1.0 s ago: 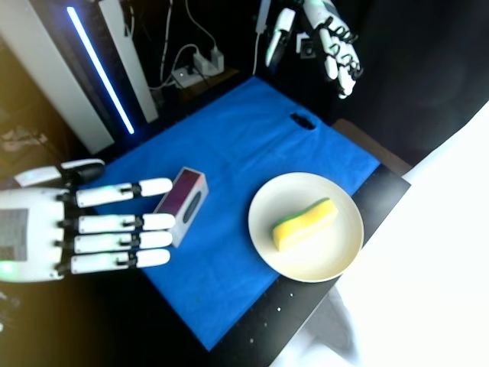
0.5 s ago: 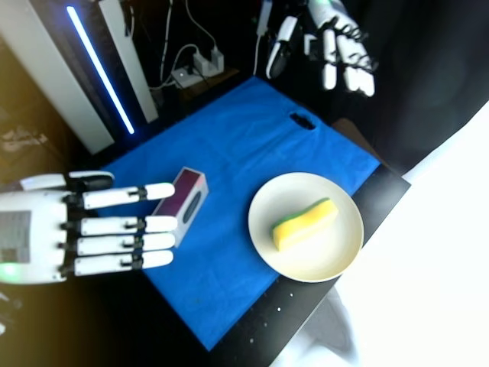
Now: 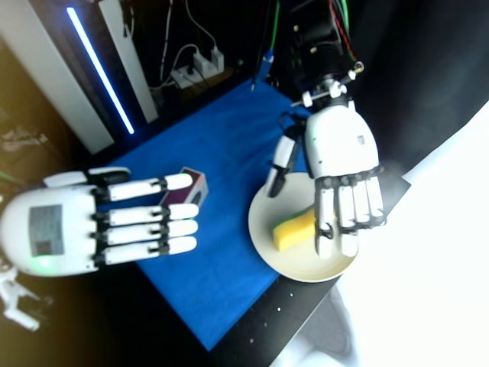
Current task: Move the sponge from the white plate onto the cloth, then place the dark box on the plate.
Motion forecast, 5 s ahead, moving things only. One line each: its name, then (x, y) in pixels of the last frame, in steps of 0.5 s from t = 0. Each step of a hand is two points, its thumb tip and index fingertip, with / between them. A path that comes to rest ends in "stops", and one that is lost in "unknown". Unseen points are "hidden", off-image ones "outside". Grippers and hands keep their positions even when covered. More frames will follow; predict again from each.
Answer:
yellow sponge: (305, 224) (298, 216) (276, 158) (261, 112) (250, 125) (245, 128) stops
dark purple and grey box: (180, 206) (180, 206) (180, 206) (180, 206) (180, 206) (180, 206) (180, 206) (178, 202) (208, 182) (291, 193) (307, 219)
left robot hand: (128, 174)/(191, 180) (131, 177)/(192, 180) (131, 171)/(191, 175) (132, 159)/(194, 164) (131, 164)/(190, 167) (128, 162)/(194, 164) (147, 180)/(212, 189) (155, 185)/(203, 185) (186, 164)/(238, 159) (274, 180)/(319, 179) (292, 200)/(336, 209)
right robot hand: (270, 195)/(325, 256) (307, 199)/(318, 217) (289, 138)/(295, 157) (270, 98)/(271, 111) (249, 106)/(261, 144) (238, 85)/(267, 119) (226, 76)/(262, 102) (230, 75)/(271, 99) (231, 76)/(278, 96) (230, 79)/(290, 86) (233, 82)/(296, 83)

